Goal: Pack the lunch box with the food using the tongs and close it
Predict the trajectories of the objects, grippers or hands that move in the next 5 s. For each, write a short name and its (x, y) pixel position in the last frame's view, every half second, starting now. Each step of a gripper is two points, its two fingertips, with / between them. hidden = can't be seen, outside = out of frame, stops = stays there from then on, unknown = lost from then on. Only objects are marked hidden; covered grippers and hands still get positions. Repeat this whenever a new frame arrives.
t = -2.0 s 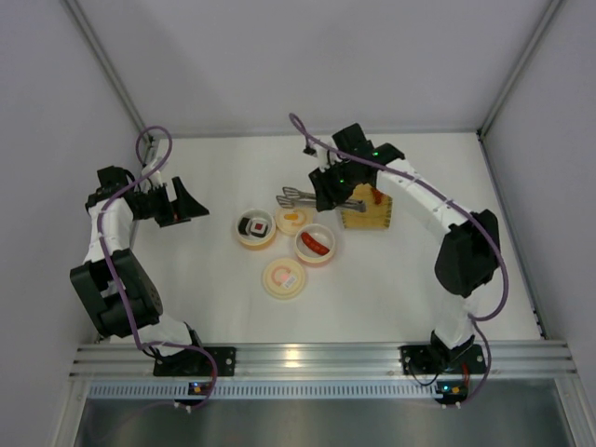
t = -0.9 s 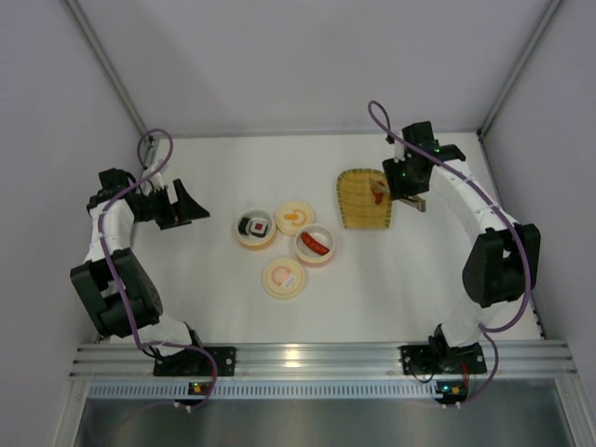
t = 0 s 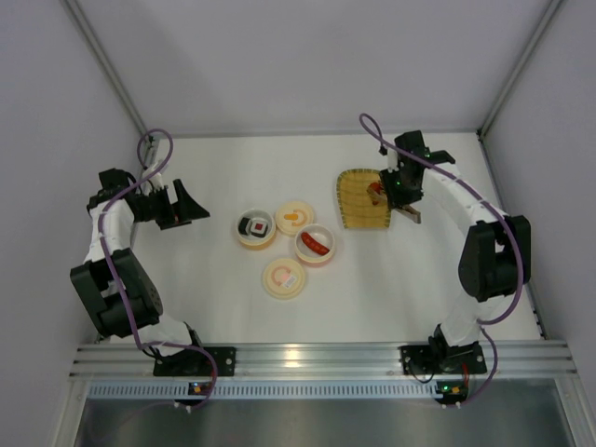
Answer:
metal tongs: (393, 204) (389, 201) (384, 198) (371, 210) (365, 225) (360, 238) (360, 236) (365, 229) (386, 213) (438, 202) (448, 224)
red toy chicken drumstick: (375, 192) (369, 196) (357, 190) (330, 202) (324, 220) (320, 238) stops
robot's right gripper: (391, 208)/(401, 205) (387, 207)/(395, 205) (382, 205)/(390, 202) (370, 217)/(376, 212) (359, 245)/(364, 239) (360, 245)/(364, 239) (358, 245)/(366, 235) (357, 237)/(362, 231) (373, 223)/(378, 219) (445, 206)/(454, 205) (448, 230)/(458, 229)

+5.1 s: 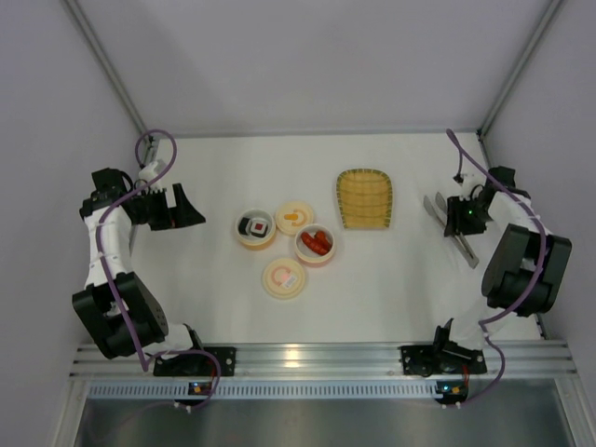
robot's left gripper: (183, 221)/(204, 218) (183, 221)/(204, 219) (183, 222)/(204, 219) (181, 222)/(203, 219) (192, 233)/(216, 240) (234, 255)/(250, 268) (251, 260)/(268, 276) (268, 269)/(284, 286) (273, 273)/(289, 287) (274, 270)/(288, 281) (277, 270)/(289, 279)
robot's right gripper: (446, 235)/(457, 234) (443, 245)/(461, 244) (440, 239)/(469, 236) (437, 184)/(469, 175) (383, 227)/(407, 211) (384, 236)/(408, 220) (384, 237)/(408, 221) stops

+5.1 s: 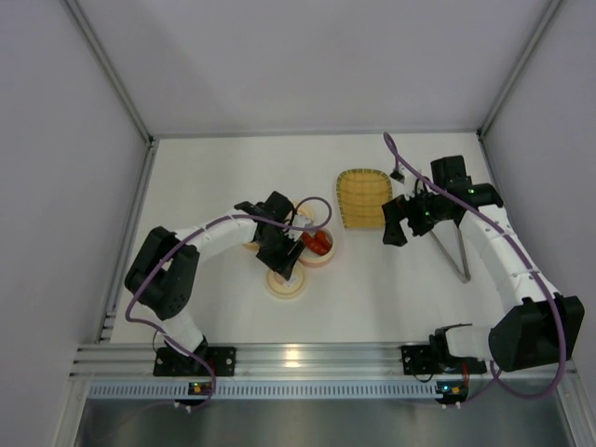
robot's left gripper: (277, 270)/(289, 279) (280, 271)/(285, 275) (282, 272)/(282, 272) (279, 277)/(279, 277) (274, 266)/(275, 267) (282, 268)/(286, 270) (284, 271)/(289, 273) stops
robot's right gripper: (384, 241)/(408, 225) (384, 241)/(408, 225) (381, 246)/(402, 230) (360, 271)/(375, 254) (351, 272)/(354, 253) (319, 311)/(309, 292) (309, 308)/(298, 293) (307, 305)/(296, 290) (300, 296)/(294, 288) stops

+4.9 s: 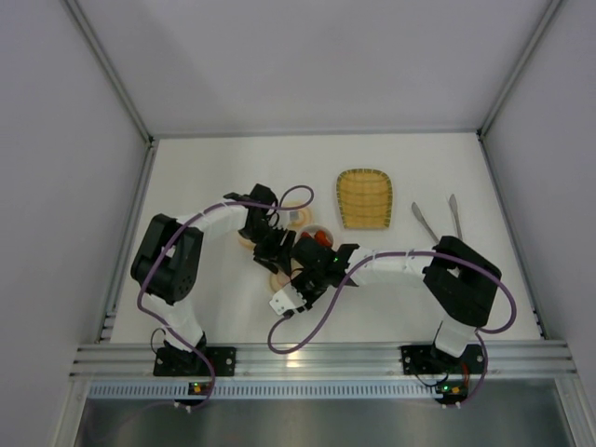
cream lid with pink handle: (291, 280) (294, 280) (293, 280) (291, 279) (286, 275) (281, 240) (304, 231) (313, 238) (315, 240) stops
robot's left gripper: (278, 272)/(291, 274) (284, 275)/(289, 276) (291, 279)/(294, 280) (289, 279)/(290, 279) (281, 271)/(282, 271) (277, 235)/(278, 235) (300, 228)/(301, 228) (311, 233)/(312, 233) (311, 236)/(312, 236) stops
robot's right gripper: (300, 296)/(295, 290) (302, 300)/(297, 294) (301, 299)/(296, 294) (308, 305)/(295, 288) (333, 303)/(320, 281) (357, 288)/(352, 264) (384, 260)/(391, 236) (382, 261)/(390, 237) stops

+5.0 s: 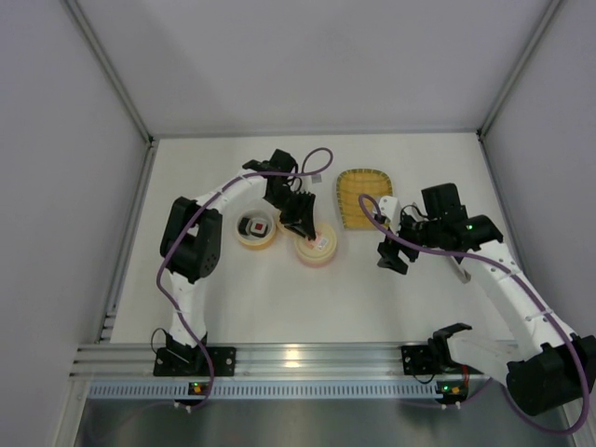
cream lid with pink handle: (316, 242) (316, 241) (316, 241) (316, 242) (316, 242) (316, 242) (316, 242) (315, 245) (311, 257) (304, 278) (301, 287)
pink round lunch box bowl: (315, 245) (315, 245) (315, 245) (315, 245) (315, 245) (315, 245) (315, 245) (315, 247) (311, 260) (304, 281) (301, 291)
robot's left gripper: (311, 238)/(315, 238) (307, 232)/(318, 234) (301, 220)/(307, 222) (314, 228)/(316, 229) (313, 237)/(315, 237) (308, 221)/(317, 225) (318, 224)/(328, 232) (318, 230)/(328, 238) (311, 244)/(320, 253) (306, 267)/(311, 279) (301, 276)/(306, 289)

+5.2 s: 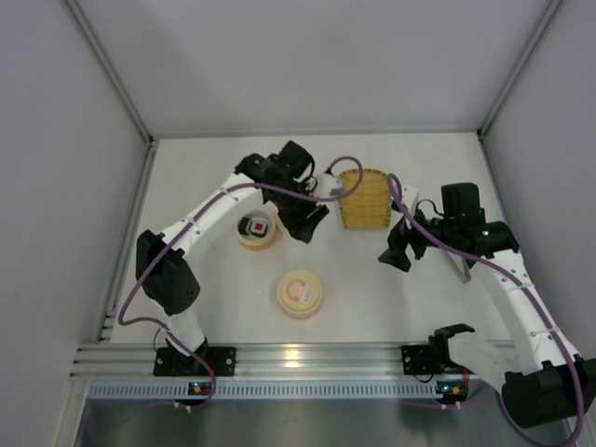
yellow round bowl with sushi: (255, 229) (255, 229) (255, 229) (255, 229) (255, 229) (255, 229) (255, 229) (253, 230) (246, 232) stops
robot's left gripper: (301, 228)/(309, 241) (275, 200)/(286, 205) (278, 198)/(286, 201) (275, 210)/(281, 213) stops
robot's right gripper: (379, 257)/(392, 232) (355, 223)/(370, 210) (313, 203)/(330, 197) (305, 209)/(318, 207) (300, 218)/(313, 217) (299, 219)/(308, 219) (295, 217)/(305, 216) (293, 215)/(303, 216) (288, 223)/(294, 224) (287, 223)/(292, 225) (279, 212)/(284, 214)

